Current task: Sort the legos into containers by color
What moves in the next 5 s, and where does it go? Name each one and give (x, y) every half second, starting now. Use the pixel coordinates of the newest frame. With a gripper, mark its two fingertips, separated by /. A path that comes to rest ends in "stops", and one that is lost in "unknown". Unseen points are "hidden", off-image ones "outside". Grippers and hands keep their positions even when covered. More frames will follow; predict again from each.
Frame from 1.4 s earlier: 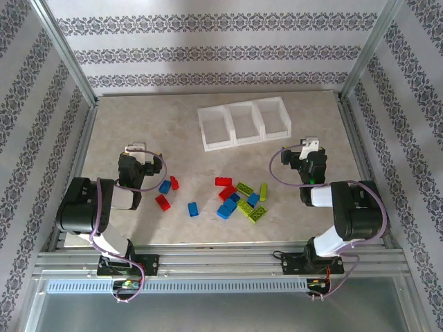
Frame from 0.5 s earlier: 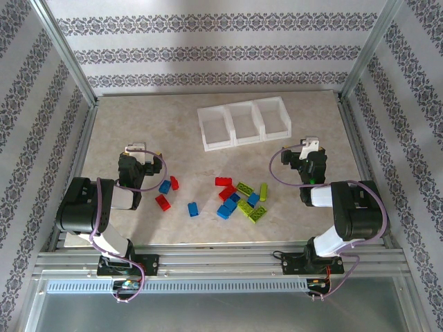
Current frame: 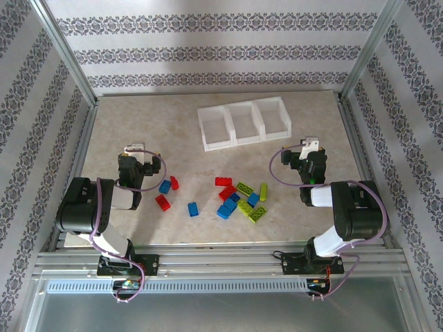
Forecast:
white three-compartment tray: (244, 123) (244, 123) (244, 123) (244, 123) (244, 123) (244, 123) (242, 124) (235, 132) (231, 139) stops
robot's left gripper: (131, 153)/(155, 154) (122, 147)/(147, 145) (138, 135)/(161, 129) (175, 133)/(198, 129) (191, 131)/(210, 128) (192, 136)/(205, 135) (194, 135)/(203, 135) (190, 145)/(194, 145) (177, 157)/(188, 157) (171, 152)/(186, 151) (142, 154)/(166, 148)
robot's right gripper: (288, 147)/(312, 148) (294, 143)/(318, 145) (305, 148)/(331, 154) (305, 154)/(331, 162) (303, 159)/(328, 167) (300, 161)/(325, 169) (297, 162)/(323, 169) (289, 168)/(314, 176) (276, 181)/(300, 189) (268, 188)/(287, 195) (261, 187)/(276, 191)

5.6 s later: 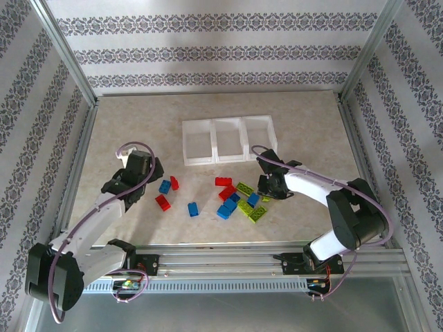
lime green lego brick: (267, 194) (270, 168) (264, 134) (262, 138) (259, 142) stops
robot's left gripper: (129, 173)/(154, 164) (130, 177)/(154, 167) (131, 179)/(154, 169) (130, 186)/(153, 175) (135, 191)/(157, 180) (141, 198)/(162, 189) (149, 190)/(170, 186) (153, 191)/(169, 189) (155, 189)/(164, 188) (158, 185)/(164, 183) (174, 158)/(181, 156)
robot's right gripper: (263, 192)/(270, 194) (269, 167)/(273, 168) (261, 132)/(265, 132) (261, 137)/(268, 137) (259, 135)/(269, 135) (255, 137)/(275, 137) (264, 149)/(289, 154) (268, 147)/(294, 154) (270, 150)/(295, 157) (268, 153)/(293, 159) (266, 160)/(291, 166)

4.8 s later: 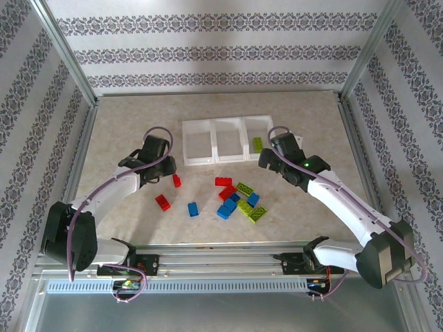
lime green lego brick: (257, 214) (257, 214) (257, 214) (257, 214) (257, 214) hidden hidden hidden (272, 213) (272, 209) (273, 200)
robot's left gripper: (165, 167)/(171, 166) (185, 147)/(192, 146) (193, 142)/(200, 141) (190, 143)/(201, 142) (186, 138)/(203, 136) (171, 147)/(195, 143) (165, 149)/(190, 143) (163, 150)/(188, 145) (163, 150)/(187, 145) (161, 154)/(186, 148) (155, 157)/(179, 151)
robot's right gripper: (267, 157)/(292, 163) (266, 167)/(291, 173) (266, 184)/(290, 191) (262, 201)/(286, 208) (261, 207)/(281, 214) (254, 215)/(274, 220) (248, 218)/(269, 222) (258, 214)/(273, 218) (264, 209)/(279, 214) (264, 207)/(275, 211) (268, 202)/(275, 204)

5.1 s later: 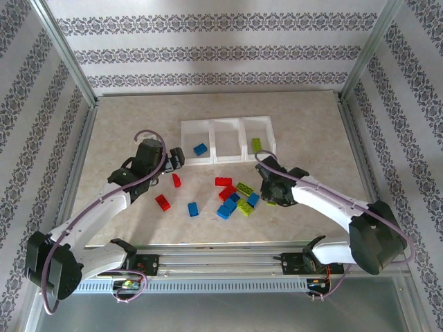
lime green lego brick: (273, 198) hidden (263, 142) (263, 143) (263, 144) hidden hidden (263, 144) stops
robot's left gripper: (153, 160)/(178, 154) (148, 167)/(172, 160) (148, 175)/(172, 167) (149, 177)/(173, 169) (155, 184)/(178, 178) (176, 201)/(197, 201) (182, 208)/(202, 208) (186, 210)/(198, 210) (187, 201)/(195, 201) (192, 152)/(199, 152) (193, 141)/(201, 141)
robot's right gripper: (268, 195)/(275, 196) (262, 147)/(268, 147) (262, 138)/(269, 138) (257, 141)/(268, 141) (252, 135)/(272, 135) (240, 149)/(265, 148) (235, 160)/(260, 159) (231, 164)/(255, 163) (231, 164)/(256, 163) (234, 162)/(259, 163) (234, 166)/(259, 166)

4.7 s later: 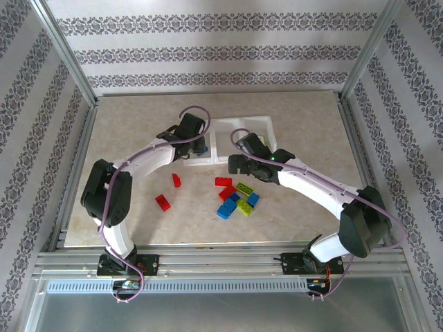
long red lego brick: (223, 181) (223, 181) (223, 181) (223, 181) (223, 181) hidden hidden hidden hidden hidden (228, 141)
robot's left gripper: (192, 144)/(200, 144) (191, 141)/(199, 140) (187, 139)/(200, 139) (174, 130)/(198, 129) (153, 156)/(179, 152) (140, 180)/(163, 170) (140, 180)/(163, 170) (143, 180)/(165, 170) stops
robot's right gripper: (235, 164)/(260, 164) (232, 169)/(257, 168) (229, 174)/(253, 171) (226, 176)/(251, 172) (217, 179)/(240, 172) (215, 185)/(235, 175) (221, 184)/(239, 175) (218, 182)/(230, 177) (217, 184)/(222, 182) (222, 157)/(226, 156) (228, 138)/(232, 138)

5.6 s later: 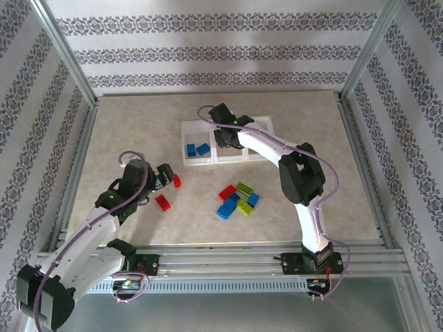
robot's left gripper: (145, 180)/(167, 170) (146, 181)/(168, 171) (154, 182)/(176, 175) (193, 199)/(215, 204) (211, 205)/(230, 215) (218, 208)/(230, 216) (215, 208)/(224, 213) (195, 185)/(205, 187) (189, 143)/(199, 143) (195, 136)/(204, 137) (191, 137)/(204, 137)
robot's right gripper: (225, 139)/(231, 138) (225, 140)/(233, 138) (229, 142)/(243, 140) (237, 155)/(262, 155) (243, 152)/(268, 154) (247, 152)/(272, 157) (247, 154)/(272, 158) (243, 157)/(268, 160) (240, 161)/(265, 163) (231, 171)/(256, 170) (225, 182)/(250, 178)

